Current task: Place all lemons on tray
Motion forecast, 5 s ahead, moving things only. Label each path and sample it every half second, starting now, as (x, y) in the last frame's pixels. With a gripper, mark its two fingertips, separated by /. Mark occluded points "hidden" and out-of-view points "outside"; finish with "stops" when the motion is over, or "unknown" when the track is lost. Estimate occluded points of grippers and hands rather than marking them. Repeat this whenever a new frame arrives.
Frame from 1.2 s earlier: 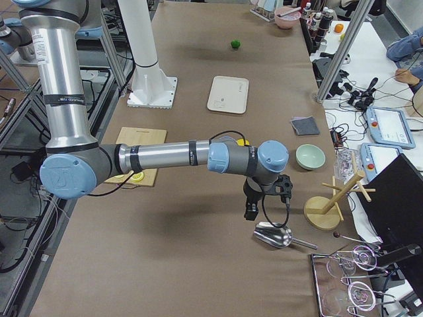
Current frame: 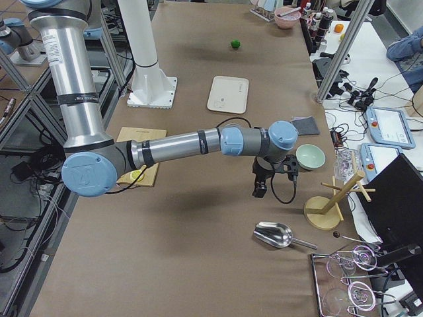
yellow lemon: hidden hidden hidden (241, 146) (241, 146) (241, 146) (241, 146) (241, 144) (245, 127) (240, 114) (232, 102)
green lemon: (235, 44) (235, 44) (235, 44) (235, 44) (235, 44) (235, 44) (235, 44) (235, 44) (235, 44) (236, 41) (238, 36)
left gripper: outside outside outside (236, 36)/(236, 34) (233, 45)/(233, 42) (232, 45)/(232, 42) (230, 46)/(231, 42) (231, 47)/(231, 42) (233, 48)/(234, 43) (235, 44)/(236, 39) (237, 39)/(238, 34)
right gripper: (258, 198)/(257, 193) (258, 179)/(256, 174) (257, 160)/(255, 155) (256, 147)/(252, 141) (251, 147)/(245, 140) (248, 150)/(242, 141) (244, 153)/(239, 143) (243, 151)/(239, 141) (248, 134)/(242, 124) (243, 120)/(238, 111) (236, 107)/(231, 99)

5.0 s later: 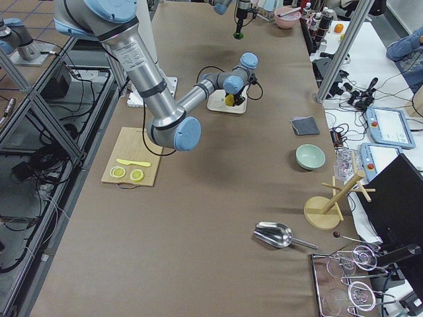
green lemon: (238, 36) (234, 47) (230, 57) (228, 69) (228, 80) (228, 82) (228, 84) stops
left gripper: (237, 38)/(238, 34) (233, 49)/(234, 44) (229, 60)/(229, 55) (226, 71)/(226, 66) (227, 79)/(228, 75) (233, 70)/(234, 65) (239, 60)/(240, 55) (245, 48)/(245, 44) (246, 26)/(246, 23) outside outside
right gripper: (235, 106)/(230, 98) (241, 108)/(236, 101) (246, 110)/(241, 103) (251, 115)/(246, 109) (254, 133)/(251, 127) (260, 156)/(258, 150) (267, 179)/(264, 173) (272, 199)/(270, 193) (271, 205)/(269, 199) (268, 211)/(266, 205) (263, 217)/(262, 211)

